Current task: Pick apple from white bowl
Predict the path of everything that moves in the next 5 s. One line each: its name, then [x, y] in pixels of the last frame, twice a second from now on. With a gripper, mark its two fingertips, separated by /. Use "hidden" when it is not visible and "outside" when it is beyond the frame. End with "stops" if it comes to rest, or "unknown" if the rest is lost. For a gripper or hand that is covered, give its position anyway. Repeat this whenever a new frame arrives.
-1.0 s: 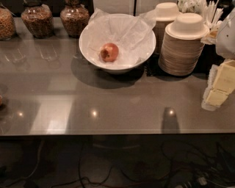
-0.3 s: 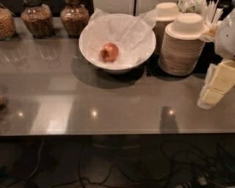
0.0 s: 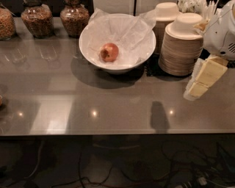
robot gripper: [188, 98]/[194, 28] [165, 79]/[173, 15] [144, 61]/[155, 3] [132, 52]/[142, 1] [122, 48]/[130, 1] [116, 50]/[122, 3] [114, 51]/[117, 10] [117, 55]/[120, 19] [117, 62]/[122, 26] [115, 63]/[119, 30] [112, 64]/[117, 34]

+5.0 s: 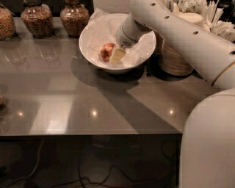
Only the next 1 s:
robot gripper: [112, 64]/[117, 34] [109, 65]/[113, 38] [108, 63]/[111, 43]

